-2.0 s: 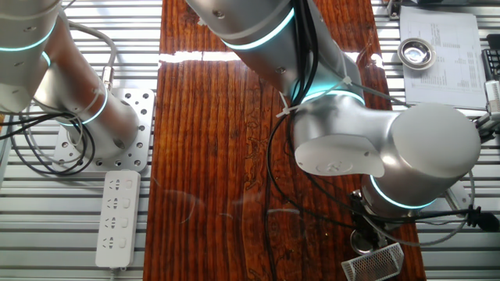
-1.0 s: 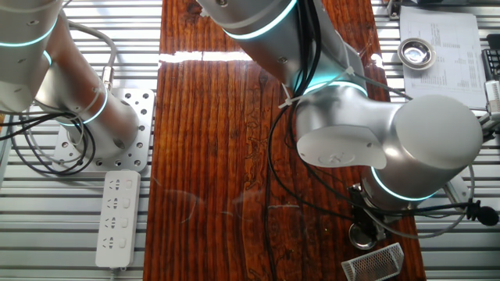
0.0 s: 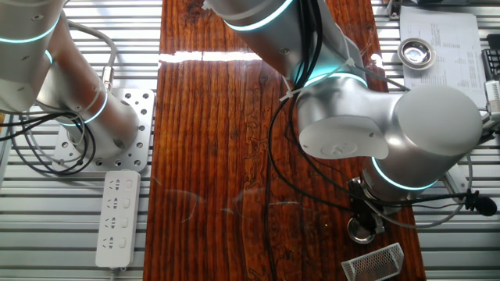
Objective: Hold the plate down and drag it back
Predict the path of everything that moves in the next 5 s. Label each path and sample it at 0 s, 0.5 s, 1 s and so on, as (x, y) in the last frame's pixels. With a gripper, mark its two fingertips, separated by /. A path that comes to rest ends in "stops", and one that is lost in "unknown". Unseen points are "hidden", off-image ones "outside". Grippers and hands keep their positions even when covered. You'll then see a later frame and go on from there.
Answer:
small round metal plate: (362, 229) (361, 228) (360, 225) (358, 221) (358, 220) (358, 220) (358, 220) (359, 219) (359, 216) (358, 214) (357, 208)
gripper: (358, 219)/(358, 220) (358, 218)/(358, 219) (357, 215)/(357, 216) (356, 211)/(356, 212) (355, 210)/(356, 211) (355, 210)/(355, 211) (355, 210)/(356, 211) (355, 210)/(356, 210) (355, 207)/(355, 208) (355, 205)/(355, 205) (354, 199)/(354, 200)

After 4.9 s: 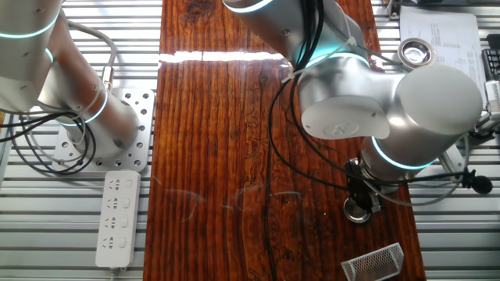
small round metal plate: (357, 209) (356, 205) (355, 203) (354, 200) (353, 196) (352, 193) (351, 191) (350, 189) (350, 189) (350, 189) (348, 184)
gripper: (354, 200)/(355, 201) (353, 196)/(354, 197) (353, 194)/(353, 194) (352, 190)/(352, 191) (350, 186)/(351, 187) (349, 183)/(349, 183) (348, 180)/(348, 181) (348, 179)/(348, 180) stops

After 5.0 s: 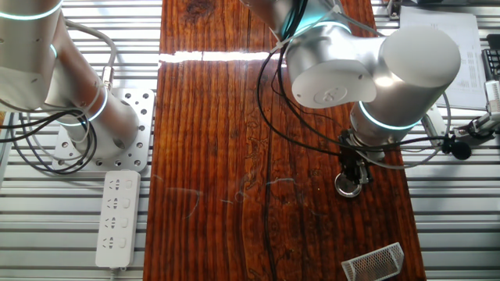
small round metal plate: (348, 184) (347, 182) (346, 180) (344, 176) (342, 172) stops
gripper: (347, 176)/(347, 176) (346, 173)/(346, 174) (345, 171)/(345, 171) (343, 167)/(344, 168) (342, 163)/(342, 163) stops

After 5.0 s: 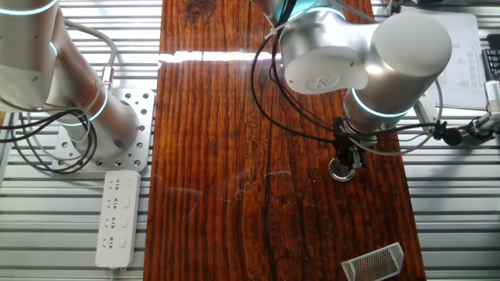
small round metal plate: (342, 169) (342, 167) (341, 167) (340, 164) (339, 161) (338, 158) (336, 155) (335, 151) (334, 148) (333, 143) (332, 139)
gripper: (340, 160)/(341, 161) (340, 158)/(340, 159) (340, 158)/(340, 158) (339, 155)/(339, 156) (338, 152)/(338, 153) (337, 149)/(337, 150) (335, 146)/(335, 146) (334, 142)/(334, 143) (333, 139)/(333, 140) (332, 135)/(333, 136) (331, 131)/(332, 132)

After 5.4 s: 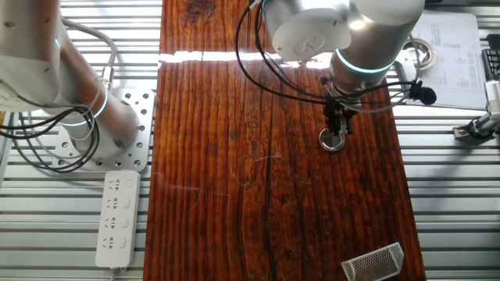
small round metal plate: (332, 139) (332, 139) (332, 139) (332, 139) (332, 139) (332, 137) (331, 135) (331, 132) (331, 130) stops
gripper: (331, 131)/(331, 132) (331, 131)/(331, 132) (331, 131)/(331, 132) (331, 131)/(331, 132) (331, 131)/(331, 132) (331, 129)/(331, 130) (330, 126)/(330, 127) (329, 124)/(330, 124) (329, 122)/(329, 123) stops

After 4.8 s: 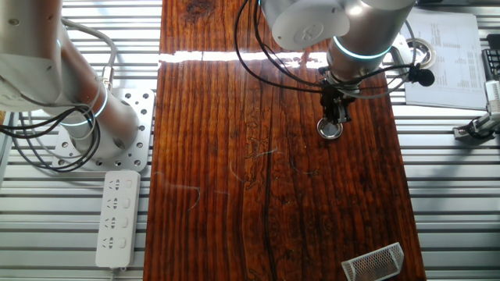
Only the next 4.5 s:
small round metal plate: (330, 128) (330, 126) (329, 124) (328, 121) (327, 119) stops
gripper: (328, 120)/(329, 121) (328, 119)/(328, 120) (327, 116)/(327, 116) (326, 113)/(326, 114) (326, 111)/(326, 112) stops

